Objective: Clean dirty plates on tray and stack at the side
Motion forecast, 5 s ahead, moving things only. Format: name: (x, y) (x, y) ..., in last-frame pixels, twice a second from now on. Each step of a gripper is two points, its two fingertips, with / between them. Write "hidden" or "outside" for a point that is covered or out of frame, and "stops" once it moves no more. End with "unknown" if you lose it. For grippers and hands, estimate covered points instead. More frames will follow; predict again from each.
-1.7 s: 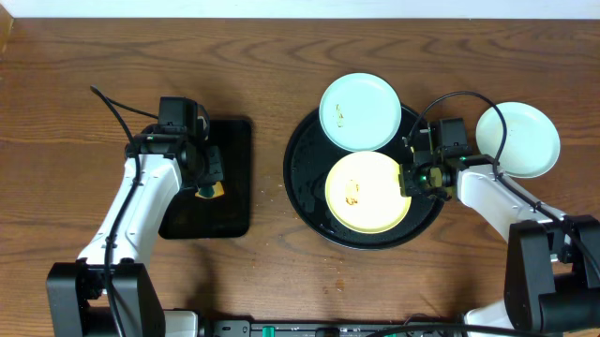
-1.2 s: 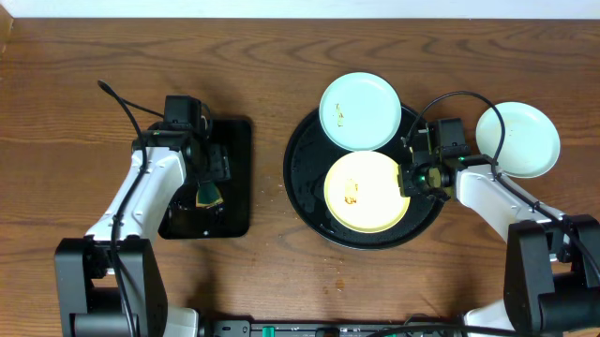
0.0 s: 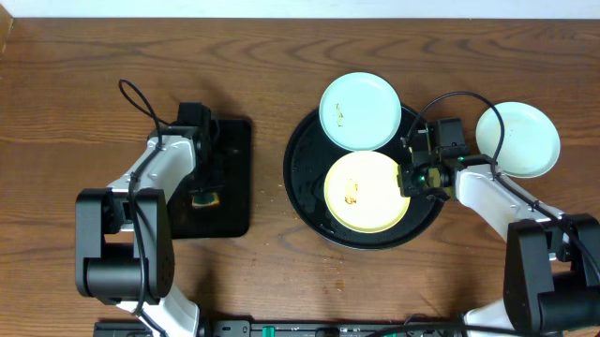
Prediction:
yellow and green sponge: (205, 198) (206, 197) (206, 197) (206, 195) (202, 188) (199, 179) (199, 181) (200, 181) (203, 175) (230, 172) (281, 179)
robot's left gripper: (194, 188)/(213, 187) (198, 201)/(214, 200) (189, 189)/(222, 186) (205, 184)/(207, 184) (193, 162)/(195, 161) (191, 160)/(193, 160) (192, 162)/(194, 162) (192, 163)/(194, 162) (198, 161)/(201, 160) (232, 145)/(234, 145) (330, 158)/(332, 159)
robot's right gripper: (401, 180)/(403, 180) (401, 180)/(403, 180) (400, 180)/(404, 180) (397, 181)/(405, 180) (386, 180)/(408, 178) (387, 180)/(408, 177) (403, 179)/(406, 178) stops

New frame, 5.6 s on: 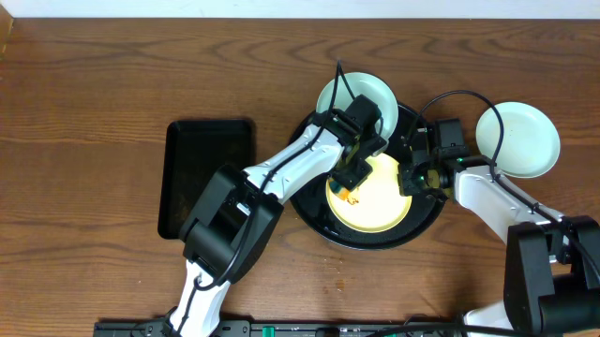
yellow and green sponge: (343, 188) (344, 188) (344, 187) (346, 188) (353, 192) (361, 196) (368, 195) (353, 147) (273, 160) (210, 189) (210, 193)
yellow plate: (369, 192) (369, 192) (369, 192) (369, 192) (369, 192) (369, 192) (369, 192) (369, 192) (369, 192) (371, 191) (377, 181)
robot's left gripper: (350, 176)/(352, 177) (349, 175)/(350, 176) (349, 176)/(350, 177) (350, 178)/(351, 179) (354, 185)/(356, 187) (362, 194)/(363, 195) (376, 199)/(378, 200) (355, 139)/(357, 140) (241, 142)/(243, 142) (201, 178)/(209, 176) (189, 180)/(218, 174)
robot's right gripper: (404, 178)/(404, 178) (404, 178)/(404, 178) (404, 178)/(404, 178) (404, 178)/(404, 178) (404, 178)/(404, 178) (404, 178)/(404, 178) (404, 178)/(404, 178) (403, 178)/(405, 178) (399, 180)/(409, 179) (404, 181)/(405, 181) (426, 159)/(426, 159)

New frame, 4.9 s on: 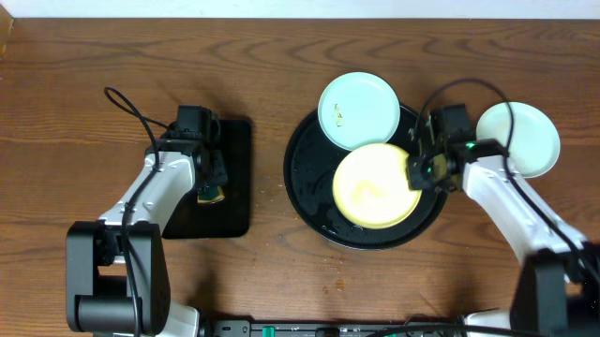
yellow plate: (377, 185) (379, 164) (361, 136) (362, 134) (364, 132) (499, 114) (523, 120) (520, 133) (518, 140) stops
light blue plate: (359, 111) (359, 111) (359, 111) (359, 111) (359, 111) (359, 111) (359, 111) (359, 111) (358, 117) (356, 132) (355, 142)
robot's right gripper: (418, 173)/(418, 173) (416, 145)/(416, 145) (387, 138)/(387, 138) (388, 136)/(388, 136) (413, 116)/(413, 116) (567, 117)/(567, 117) (558, 129)/(579, 142) (454, 101)/(475, 102) (389, 124)/(403, 121) (397, 126)/(397, 126) (394, 119)/(412, 117)

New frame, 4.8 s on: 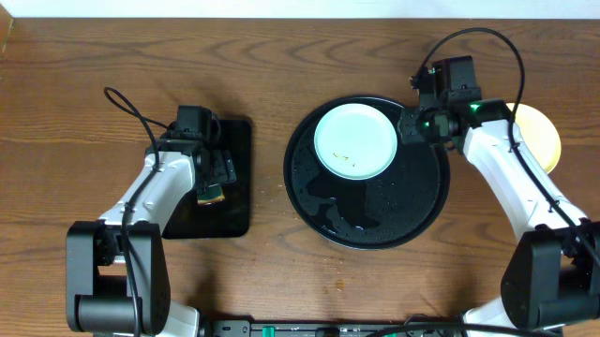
light blue plate: (355, 141) (354, 142) (356, 145) (364, 152) (371, 159) stops
robot's right gripper: (399, 126)/(416, 125) (386, 121)/(399, 118) (388, 138)/(388, 138) (417, 164)/(417, 164) (412, 170)/(413, 171) (396, 156)/(417, 155) (404, 155)/(414, 154) (408, 157)/(408, 157) (403, 157)/(412, 157) (409, 157)/(409, 157) (409, 157)/(409, 157)

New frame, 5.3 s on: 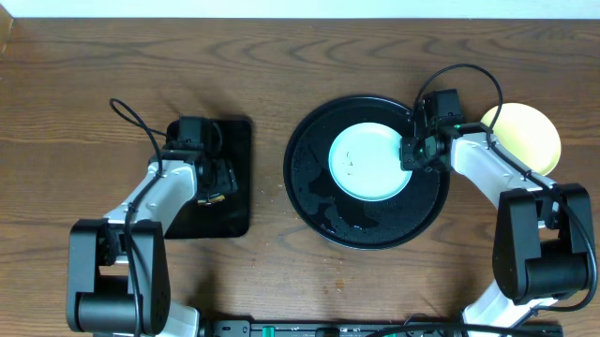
yellow and green sponge: (210, 193) (209, 191) (209, 190) (208, 188) (207, 191) (203, 187) (202, 183) (198, 160) (203, 149) (294, 145) (332, 152)
robot's left gripper: (193, 190)/(225, 183) (192, 194)/(219, 189) (191, 179)/(214, 174) (187, 163)/(212, 158) (192, 173)/(206, 170) (186, 157)/(188, 157) (191, 159)/(193, 159) (192, 142)/(194, 142) (200, 130)/(202, 129) (315, 114)/(318, 115) (335, 135)/(337, 136)
robot's right gripper: (409, 157)/(410, 157) (409, 158)/(410, 158) (409, 158)/(410, 158) (409, 158)/(411, 158) (408, 158)/(411, 158) (406, 158)/(414, 158) (410, 158)/(410, 158) (410, 158)/(410, 158) (409, 158)/(409, 158) (409, 158)/(409, 158) (392, 162)/(393, 162)

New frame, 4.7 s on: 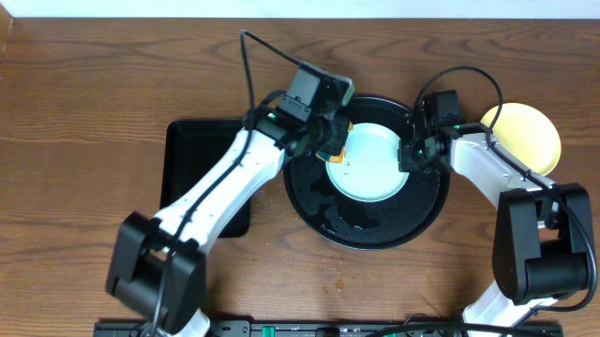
yellow and green sponge: (334, 148) (331, 154) (328, 159) (325, 162) (324, 168) (325, 171) (326, 171) (338, 172) (338, 159) (301, 153) (242, 166)
light blue plate: (367, 162) (359, 165) (352, 166) stops
robot's left gripper: (338, 129)/(340, 130) (335, 135)/(337, 136) (332, 144)/(334, 145) (329, 139)/(331, 140) (325, 154)/(327, 155) (331, 155)/(333, 156) (330, 155)/(332, 156) (346, 161)/(348, 162) (348, 159)/(350, 160) (310, 118)/(312, 118) (212, 151)/(214, 151)
robot's right gripper: (405, 160)/(405, 160) (390, 161)/(394, 162) (389, 155)/(391, 155) (388, 156)/(388, 156) stops

